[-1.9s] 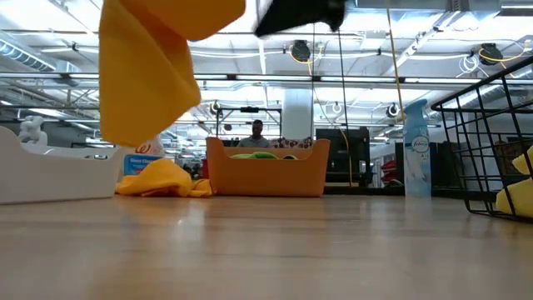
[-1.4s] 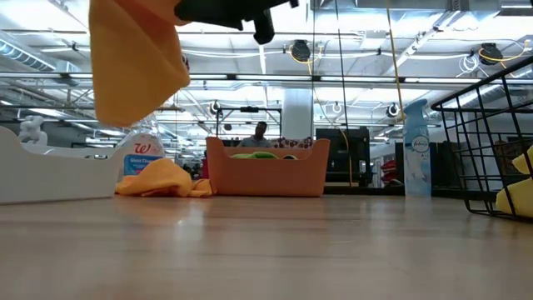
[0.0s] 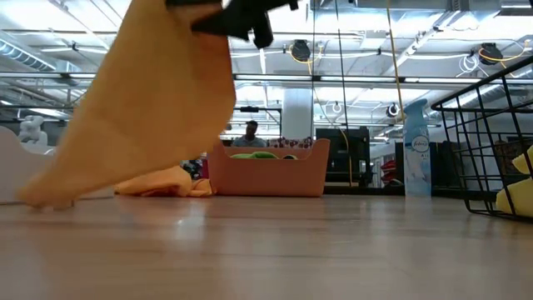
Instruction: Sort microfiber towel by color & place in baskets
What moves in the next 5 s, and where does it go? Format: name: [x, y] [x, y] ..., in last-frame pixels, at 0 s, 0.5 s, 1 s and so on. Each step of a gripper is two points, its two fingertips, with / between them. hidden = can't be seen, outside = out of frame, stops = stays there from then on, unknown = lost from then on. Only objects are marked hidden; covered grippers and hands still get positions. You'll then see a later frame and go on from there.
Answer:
orange microfiber towel: [150, 110] [174, 97] [104, 100] [144, 103] [127, 106] [131, 107] [160, 106] [185, 106] [213, 117] [241, 128] [231, 121]
robot's left gripper: outside outside outside outside outside outside outside outside [212, 16]/[217, 5] [247, 31]/[252, 20] [244, 13]/[244, 13]
robot's right gripper: [169, 7]/[191, 29] [196, 78]/[215, 88] [194, 68]/[210, 77] [207, 67]/[225, 68] [207, 68]/[225, 69] [190, 93]/[193, 93] outside outside outside outside outside

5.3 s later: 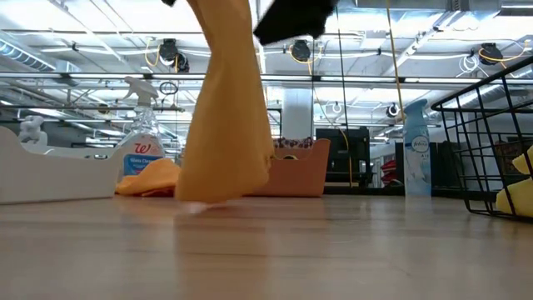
orange microfiber towel: [226, 117] [202, 88] [196, 90] [165, 67] [164, 58] [162, 46] [177, 30] [186, 21] [183, 21] [167, 24] [119, 38]
robot's left gripper: outside outside outside outside outside outside [177, 3]/[177, 2] [178, 10]/outside [189, 15]/[187, 0] [180, 2]/[180, 2] [129, 1]/[128, 1]
robot's right gripper: [255, 36]/[259, 45] [234, 26]/[246, 51] [199, 39]/[227, 66] [177, 53]/[193, 64] [186, 36]/[187, 36] outside outside outside outside outside [171, 23]/[183, 35]

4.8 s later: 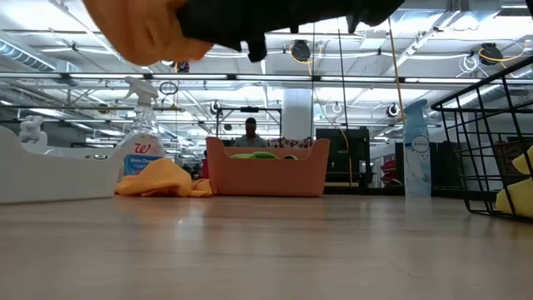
orange microfiber towel: [146, 28] [79, 52] [43, 82] [38, 106] [35, 120] [36, 117] [36, 120] [34, 123] [35, 128] [40, 134] [42, 143]
robot's left gripper: [153, 7]/[153, 6] [86, 36]/[86, 35] [43, 71]/[43, 71] [43, 108]/[43, 108] [29, 125]/[28, 125] [6, 98]/outside outside outside outside [54, 115]/[53, 115] [54, 146]/[52, 148]
robot's right gripper: [170, 18]/[179, 28] [169, 22]/[183, 36] [171, 37]/[185, 49] [170, 34]/[183, 48] [169, 34]/[183, 48] [170, 37]/[183, 51] [170, 37]/[183, 51] [169, 36]/[183, 49] [170, 37]/[183, 50] [170, 38]/[183, 51] [172, 46]/[185, 58]

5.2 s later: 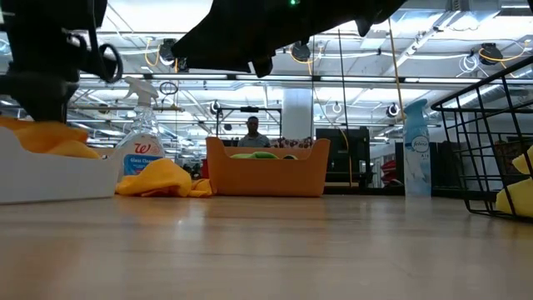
orange microfiber towel: [42, 147] [42, 150] [43, 153] [45, 157] [40, 149] [42, 153] [42, 153] [47, 161] [54, 167] stops
robot's left gripper: [60, 135]/[57, 140] [32, 89]/[14, 87] [25, 128]/[22, 129] [30, 172]/[28, 173] [31, 124]/[30, 124] [42, 138]/[38, 140] [46, 109]/[41, 110] [34, 175]/[34, 175] [50, 177]/[50, 177] [103, 111]/[103, 111] [152, 125]/[157, 126]
robot's right gripper: [174, 52]/[186, 62] [179, 67]/[191, 75] [180, 68]/[192, 77] [188, 65]/[198, 73] [195, 59]/[204, 68] [200, 63]/[207, 72] [201, 67]/[208, 75] [202, 68]/[208, 75] [202, 68]/[209, 75] [202, 68]/[209, 75] [222, 93]/[225, 96]

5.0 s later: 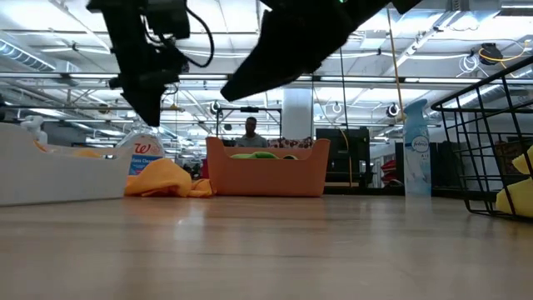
orange microfiber towel: [163, 181] [163, 181] [163, 181] [165, 178] [169, 162] [174, 146] [174, 117] [173, 83] [185, 83] [175, 85] [175, 83]
robot's left gripper: [152, 125]/[157, 126] [148, 153]/[156, 156] [148, 165]/[159, 167] [155, 165]/[166, 166] [161, 170]/[162, 170] [166, 106]/[166, 106] outside outside outside outside outside
robot's right gripper: [222, 93]/[225, 96] [237, 109]/[237, 110] [237, 109]/[238, 111] [218, 87]/[222, 92] [217, 86]/[221, 91] [200, 69]/[207, 78] [198, 78]/[207, 84] [227, 74]/[238, 70] [225, 78]/[241, 80] [229, 35]/[251, 41] [230, 101]/[259, 105]

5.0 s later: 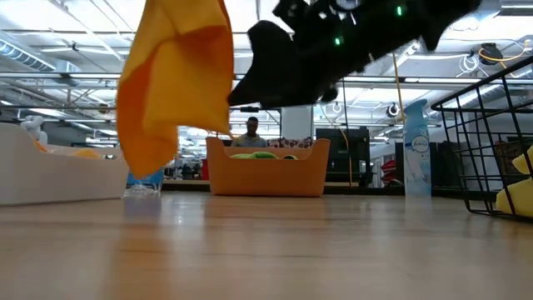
orange microfiber towel: [175, 83] [173, 77] [190, 88] [168, 96] [184, 106] [207, 128] [229, 143] [239, 143] [240, 143] [245, 127] [250, 121]
robot's left gripper: outside outside outside outside [190, 46]/[189, 45] [190, 121]/[189, 121] [208, 126]/[208, 126] [210, 144]/[209, 144] [173, 144]/[167, 141] [209, 66]/[204, 42] [214, 117]/[202, 115]
robot's right gripper: [230, 101]/[259, 105] [197, 69]/[210, 89] [198, 63]/[198, 64] [198, 24]/[198, 25] [200, 47]/[202, 52] [200, 104]/[214, 121] [195, 100]/[217, 132] [192, 81]/[209, 112] [207, 121]/[209, 122] [212, 86]/[212, 87] [218, 85]/[218, 86]

